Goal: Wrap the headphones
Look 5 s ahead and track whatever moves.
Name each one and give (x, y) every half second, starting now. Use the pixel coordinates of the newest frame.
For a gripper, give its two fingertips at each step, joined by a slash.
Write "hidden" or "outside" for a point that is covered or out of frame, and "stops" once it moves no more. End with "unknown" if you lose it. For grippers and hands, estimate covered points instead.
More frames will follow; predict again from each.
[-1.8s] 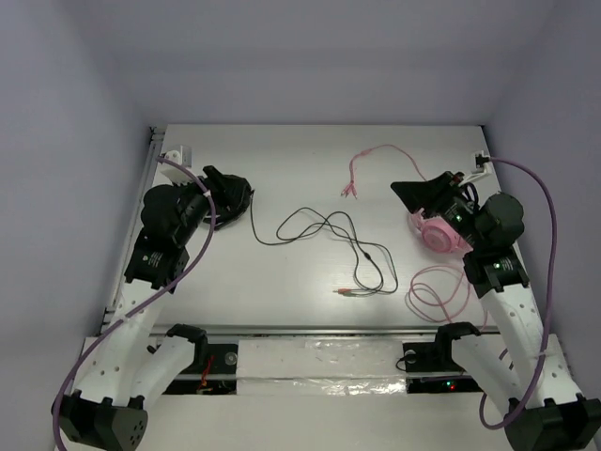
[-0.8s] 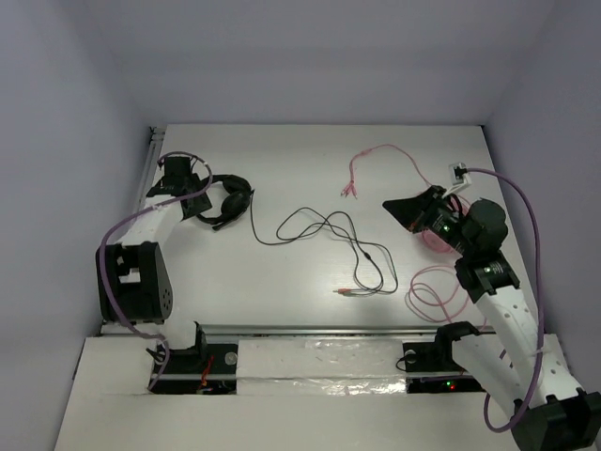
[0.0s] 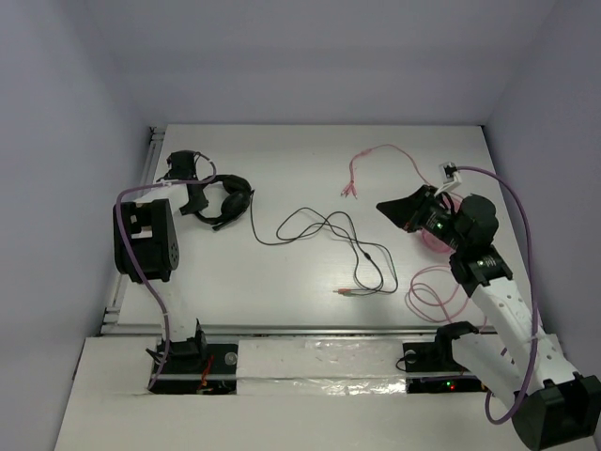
black headphones with cable: (224, 200) (237, 199) (261, 169) (279, 140) (277, 112) (274, 100) (275, 95) (279, 101) (281, 102) (272, 84) (268, 90)
robot's left gripper: (193, 211)/(200, 209) (206, 207)/(209, 206) (237, 145)/(239, 144) (249, 144)/(251, 144) (246, 109)/(248, 108) (243, 99)/(245, 98) (246, 88)/(248, 87) (253, 105)/(255, 105) (256, 105)/(258, 104) (247, 85)/(249, 85) (236, 71)/(238, 71)
robot's right gripper: (376, 205)/(378, 205) (362, 209)/(362, 209) (324, 217)/(333, 212) (304, 211)/(313, 202) (305, 203)/(311, 197) (313, 197)/(321, 184) (303, 221)/(306, 212) (312, 215)/(320, 200) (301, 199)/(309, 193) (356, 112)/(356, 112) (331, 203)/(331, 203)

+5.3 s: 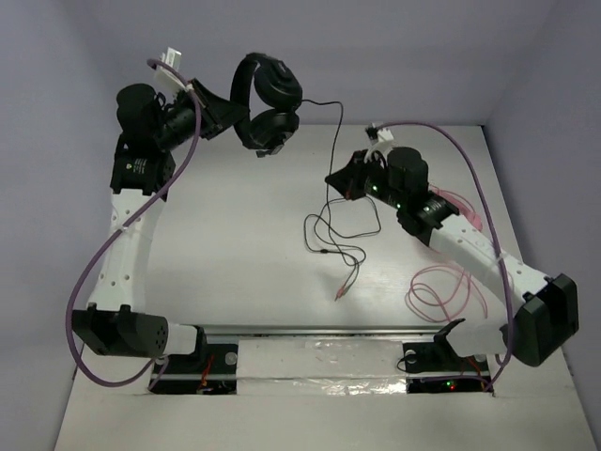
black headphones with cable: (269, 106) (268, 153) (249, 133) (237, 128) (260, 149) (285, 202) (286, 224) (301, 225) (311, 219) (319, 214) (321, 195)
robot's left gripper: (246, 108)/(247, 107) (247, 163)/(248, 162) (252, 156)/(252, 154) (230, 152)/(230, 150) (230, 167)/(232, 165) (245, 200)/(248, 200) (247, 214)/(250, 214) (264, 213)/(267, 214) (279, 202)/(282, 203) (288, 194)/(291, 195) (286, 171)/(289, 172)
robot's right gripper: (324, 179)/(324, 179) (301, 151)/(301, 151) (275, 216)/(275, 216) (258, 240)/(258, 240) (266, 245)/(266, 245) (295, 230)/(295, 230) (314, 207)/(314, 207) (326, 183)/(326, 183) (342, 174)/(344, 173) (335, 197)/(341, 195) (339, 210)/(351, 205)

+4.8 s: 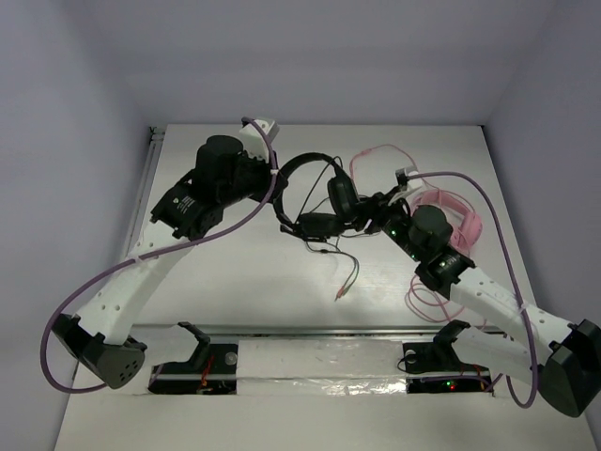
black headphones with cable: (320, 200) (322, 188) (324, 182) (332, 171) (333, 153) (330, 132) (300, 93) (294, 103) (291, 122) (298, 164) (291, 199)
robot's left gripper: (285, 180)/(288, 181) (285, 169)/(288, 170) (287, 161)/(290, 162) (296, 146)/(298, 147) (296, 129)/(299, 130) (295, 114)/(298, 114) (262, 98)/(265, 97) (268, 117)/(270, 116) (263, 138)/(265, 137) (253, 159)/(256, 158) (246, 205)/(249, 205)
robot's right gripper: (342, 203)/(352, 199) (341, 209)/(353, 205) (337, 211)/(350, 208) (328, 202)/(341, 198) (325, 201)/(334, 199) (318, 209)/(318, 209) (291, 248)/(291, 248) (277, 260)/(277, 260) (259, 267)/(259, 267) (281, 262)/(281, 262) (305, 237)/(305, 237)

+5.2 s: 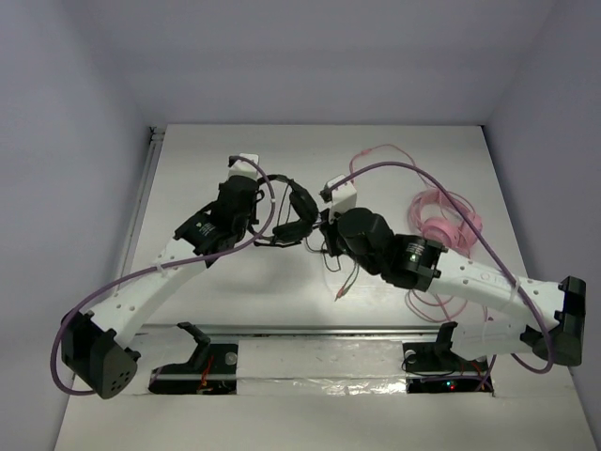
black headphones with cable: (285, 211) (301, 224) (314, 226) (323, 192) (332, 157) (324, 118) (308, 116) (291, 132) (296, 155) (297, 205) (301, 227)
robot's left gripper: (243, 203)/(247, 204) (264, 211)/(267, 212) (279, 208)/(282, 209) (290, 187)/(292, 188) (300, 142)/(303, 143) (289, 108)/(291, 108) (266, 94)/(268, 93) (253, 140)/(255, 139) (254, 157)/(257, 157) (261, 195)/(264, 196) (264, 213)/(267, 214)
robot's right gripper: (321, 225)/(321, 225) (338, 189)/(338, 189) (339, 191)/(340, 191) (325, 207)/(327, 205) (314, 217)/(316, 215) (308, 225)/(311, 224) (279, 262)/(279, 262) (260, 279)/(260, 279) (275, 267)/(275, 267) (316, 233)/(316, 233) (319, 210)/(319, 210)

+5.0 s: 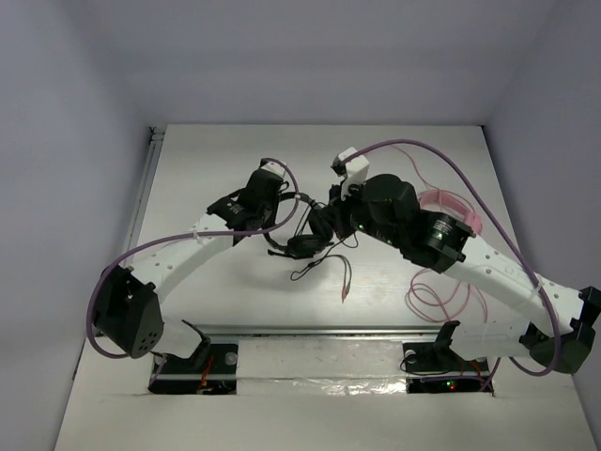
black headphones with cable: (300, 227) (306, 171) (320, 167) (337, 203) (330, 237) (318, 260) (316, 263) (317, 248) (317, 218) (315, 169) (307, 131)
robot's left gripper: (264, 213)/(267, 214) (277, 168)/(280, 168) (286, 175)/(288, 174) (300, 211)/(302, 210) (301, 235)/(304, 235) (281, 248)/(284, 249) (292, 245)/(294, 247) (292, 223)/(294, 224) (302, 192)/(303, 193) (301, 155)/(302, 155) (280, 126)/(282, 126)
robot's right gripper: (319, 210)/(319, 210) (305, 281)/(305, 281) (259, 307)/(259, 307) (250, 272)/(250, 272) (289, 234)/(289, 234) (327, 241)/(327, 241) (349, 222)/(349, 222) (379, 201)/(379, 201) (348, 204)/(348, 204) (298, 210)/(298, 210) (278, 244)/(278, 244)

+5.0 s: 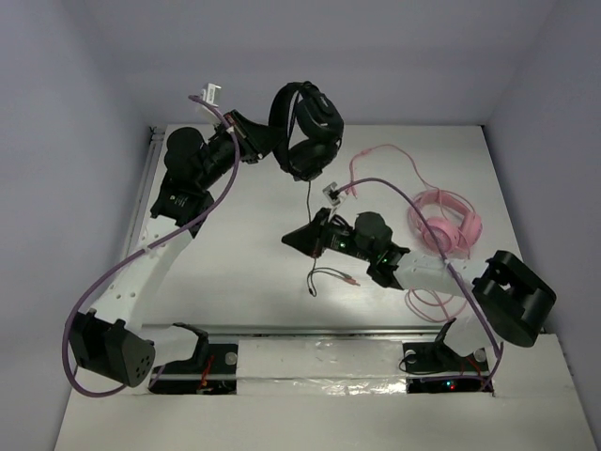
black headphones with cable: (307, 131) (275, 116) (289, 148) (299, 216) (311, 252) (316, 250) (317, 235) (320, 208) (320, 185) (319, 165) (310, 151)
robot's left gripper: (282, 128)/(284, 128) (236, 123)/(239, 122) (241, 149)/(244, 148) (261, 199)/(264, 200) (283, 233)/(286, 234) (286, 227)/(288, 228) (296, 214)/(298, 215) (304, 194)/(305, 194) (304, 175)/(305, 176) (297, 156)/(298, 156) (282, 158)/(284, 157)
robot's right gripper: (280, 240)/(281, 240) (264, 295)/(264, 295) (263, 305)/(263, 305) (318, 251)/(318, 251) (351, 208)/(351, 208) (368, 202)/(368, 202) (344, 215)/(344, 215) (319, 217)/(319, 217) (317, 222)/(317, 222) (308, 231)/(308, 231) (280, 250)/(280, 250)

